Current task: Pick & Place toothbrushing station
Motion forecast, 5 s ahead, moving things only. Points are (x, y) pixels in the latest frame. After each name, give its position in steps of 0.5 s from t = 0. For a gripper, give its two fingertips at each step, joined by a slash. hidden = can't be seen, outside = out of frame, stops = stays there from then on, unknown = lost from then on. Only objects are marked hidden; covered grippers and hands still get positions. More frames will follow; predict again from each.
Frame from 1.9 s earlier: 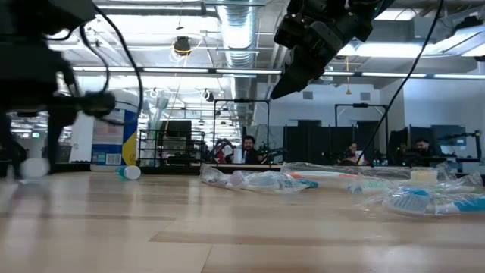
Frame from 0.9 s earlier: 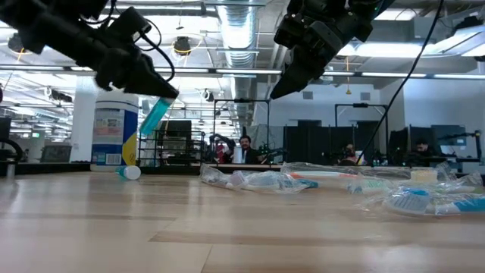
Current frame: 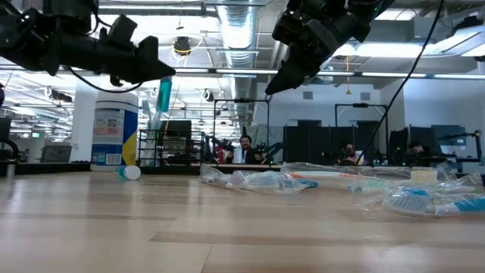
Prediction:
teal toothpaste tube with white cap: (164, 91) (167, 99) (170, 107) (172, 118) (171, 135) (175, 138) (177, 138) (175, 145) (174, 149) stops
robot's left gripper: (169, 74)/(174, 73) (173, 93)/(178, 92) (181, 90)/(187, 90) (174, 105)/(180, 104) (172, 120)/(178, 119) (177, 125)/(183, 124) (177, 125)/(184, 125) (177, 126)/(184, 125) (177, 125)/(184, 125) (188, 94)/(195, 94) (200, 73)/(204, 72)

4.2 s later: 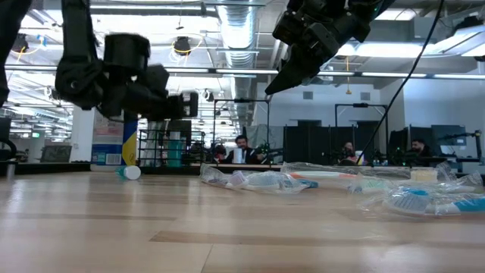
robot's left gripper: (178, 114)/(185, 114) (196, 77)/(202, 76) (190, 87)/(192, 86) (154, 114)/(152, 114) (144, 145)/(138, 145) (143, 151)/(126, 152) (147, 152)/(129, 153) (141, 165)/(122, 166) (137, 173)/(118, 175) (139, 177)/(122, 178) (132, 181)/(119, 183)
robot's right gripper: (269, 89)/(266, 93) (270, 89)/(267, 93) (270, 89)/(267, 93) (270, 89)/(267, 94) (276, 94)/(272, 98) stops

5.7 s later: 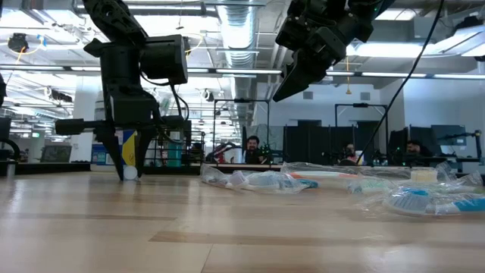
teal toothpaste tube with white cap: (130, 172) (130, 172) (133, 167) (142, 141) (158, 114) (182, 93) (184, 92) (177, 96) (180, 105) (182, 112) (183, 113)
robot's left gripper: (134, 181)/(122, 183) (139, 177)/(128, 179) (141, 176)/(130, 178) (156, 139)/(146, 141) (182, 98)/(177, 100) (194, 75)/(194, 77) (190, 73)/(192, 73) (179, 79)/(182, 78) (182, 87)/(187, 86) (183, 95)/(187, 94) (183, 97)/(188, 96)
robot's right gripper: (278, 96)/(274, 100) (278, 96)/(274, 100) (278, 96)/(274, 100) (277, 95)/(273, 99) (275, 94)/(272, 97) (276, 94)/(272, 98) (275, 94)/(271, 97) (275, 93)/(271, 97) (274, 93)/(270, 96) (278, 104)/(274, 107) (276, 106)/(272, 108)

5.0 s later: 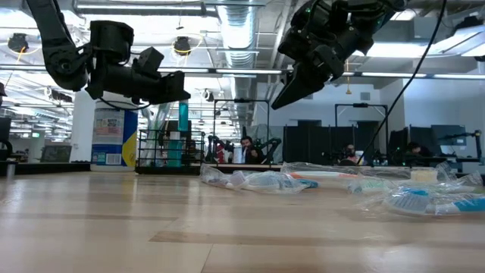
teal toothpaste tube with white cap: (183, 113) (184, 121) (185, 119) (186, 114) (185, 115) (183, 122) (183, 123) (183, 132) (182, 149) stops
robot's left gripper: (183, 97)/(188, 96) (185, 104)/(189, 104) (185, 102)/(189, 101) (187, 98)/(191, 97) (185, 100)/(190, 99) (186, 105)/(190, 104) (185, 108)/(189, 107) (184, 108)/(190, 107) (185, 108)/(190, 107) (185, 102)/(190, 101) (185, 71)/(189, 69)

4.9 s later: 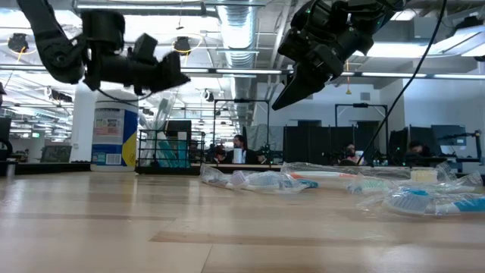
wrapped green toothbrush: (409, 186) (409, 186) (409, 186) (409, 186) (409, 186) (409, 186) (408, 186) (406, 187) (394, 170) (354, 115) (292, 47)
robot's left gripper: (185, 82)/(190, 80) (193, 62)/(195, 60) (198, 60)/(198, 57) (197, 52)/(197, 50) (197, 52)/(197, 50) (197, 53)/(197, 50) stops
robot's right gripper: (276, 106)/(273, 108) (276, 104)/(274, 109) (290, 107)/(287, 113) (353, 125)/(345, 131) (411, 132)/(398, 137) (437, 164)/(419, 166) (411, 192)/(393, 191) (402, 202)/(383, 199) (390, 200)/(388, 199) (309, 77)/(309, 77) (274, 6)/(274, 6)

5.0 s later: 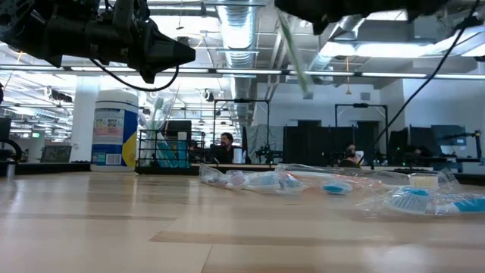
wrapped green toothbrush: (292, 47) (258, 47) (232, 65) (216, 72) (207, 87) (203, 88) (204, 91) (204, 94) (203, 96) (203, 98) (200, 100)
robot's right gripper: (274, 6)/(274, 6) (256, 18)/(256, 18) (236, 38)/(236, 38) (219, 51)/(219, 51) (210, 66)/(210, 66) (205, 70)/(205, 70) (206, 73)/(206, 73) (205, 77)/(205, 78) (204, 79)/(204, 79) stops

